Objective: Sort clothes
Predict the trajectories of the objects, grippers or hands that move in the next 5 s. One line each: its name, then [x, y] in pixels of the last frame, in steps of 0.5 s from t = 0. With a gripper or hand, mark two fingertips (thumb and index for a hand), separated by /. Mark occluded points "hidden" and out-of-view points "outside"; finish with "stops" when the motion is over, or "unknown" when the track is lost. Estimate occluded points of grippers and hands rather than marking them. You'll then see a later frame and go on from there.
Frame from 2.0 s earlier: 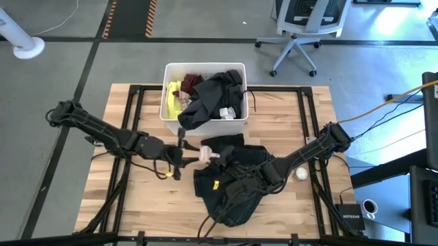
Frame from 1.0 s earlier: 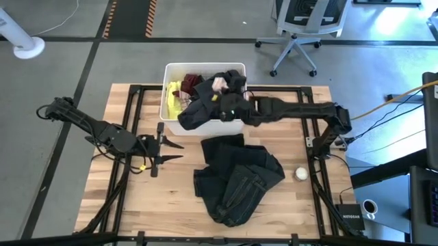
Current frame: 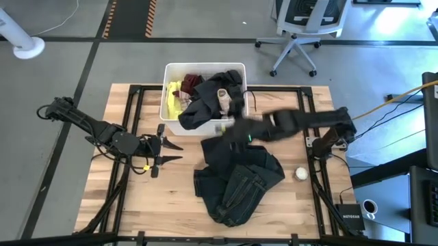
dark blue jeans: [236, 178] [236, 178] [236, 178] [236, 177] [233, 172] [230, 166] [229, 164] [232, 165] [235, 165] [237, 146] [238, 112]
robot's left gripper: [183, 150]/[183, 157] [184, 151]/[183, 157] [190, 154]/[189, 161] [194, 157]/[193, 164] [195, 156]/[194, 162] [195, 155]/[195, 162] [195, 155]/[195, 162] [195, 155]/[195, 162] [195, 154]/[195, 161] [195, 154]/[195, 161] [196, 144]/[197, 151]
robot's right gripper: [222, 127]/[221, 115] [245, 185]/[240, 177] [254, 216]/[248, 210] [249, 206]/[243, 203] [236, 190]/[230, 185] [233, 179]/[227, 171] [234, 178]/[230, 171] [234, 181]/[234, 180] [237, 168]/[237, 167] [248, 110]/[248, 109] [256, 34]/[257, 33]

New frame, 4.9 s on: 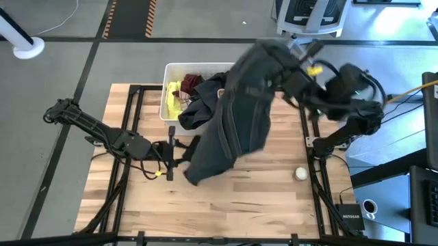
dark blue jeans: [242, 113] [223, 104] [213, 103] [209, 108] [208, 109] [207, 108] [206, 110] [204, 114] [203, 118] stops
robot's left gripper: [197, 151]/[196, 158] [188, 119]/[190, 126] [183, 133]/[183, 140] [183, 145]/[182, 152] [183, 153]/[183, 159] [197, 155]/[197, 160] [210, 149]/[210, 156] [177, 71]/[182, 77] [189, 93]/[191, 99] [198, 101]/[199, 106] [183, 93]/[184, 99]
robot's right gripper: [260, 46]/[261, 45] [228, 18]/[229, 17] [212, 56]/[213, 49] [243, 92]/[241, 80] [250, 138]/[249, 129] [232, 150]/[232, 143] [208, 136]/[208, 128] [214, 62]/[217, 50] [227, 88]/[225, 78] [225, 116]/[220, 107] [235, 143]/[231, 135]

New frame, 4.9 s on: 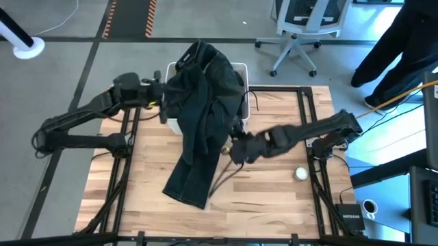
dark blue jeans: [203, 120] [203, 120] [203, 120] [200, 120] [202, 101] [204, 78] [206, 79] [206, 80] [206, 84] stops
hand on the left: outside outside outside outside outside outside outside [142, 239]/[136, 231] [159, 236]/[153, 225] [150, 242]/[145, 236] outside
hand on the right: outside outside outside outside outside [241, 241]/[249, 230] [244, 240]/[251, 227] [239, 233]/[245, 221] [226, 232]/[231, 220] [238, 240]/[244, 230] outside
robot's left gripper: [185, 92]/[186, 98] [185, 103]/[186, 108] [185, 106]/[186, 112] [186, 111]/[187, 117] [191, 103]/[191, 109] [186, 59]/[190, 64] [197, 79]/[199, 84] [192, 62]/[194, 67] [196, 77]/[198, 81] [193, 69]/[195, 74] [189, 80]/[190, 84]
robot's right gripper: [232, 139]/[227, 131] [235, 149]/[235, 141] [225, 145]/[224, 138] [200, 143]/[200, 136] [184, 105]/[185, 96] [204, 25]/[209, 13] [222, 60]/[221, 50] [226, 44]/[227, 33] [209, 81]/[207, 72] [216, 70]/[215, 60] [237, 80]/[235, 71]

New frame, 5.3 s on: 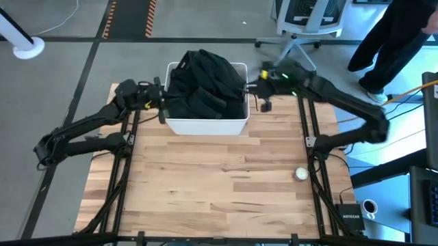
robot's left gripper: [183, 97]/[183, 98] [181, 111]/[181, 111] [178, 122]/[178, 122] [178, 127]/[178, 127] [176, 134]/[176, 134] [173, 136]/[173, 136] [173, 136]/[173, 136] stops
robot's right gripper: [246, 88]/[246, 84] [259, 110]/[259, 109] [268, 127]/[268, 127] [267, 135]/[267, 134] [266, 142]/[265, 140] [264, 140]/[265, 138] [266, 133]/[266, 131] [265, 137]/[266, 135] [271, 139]/[271, 137] stops

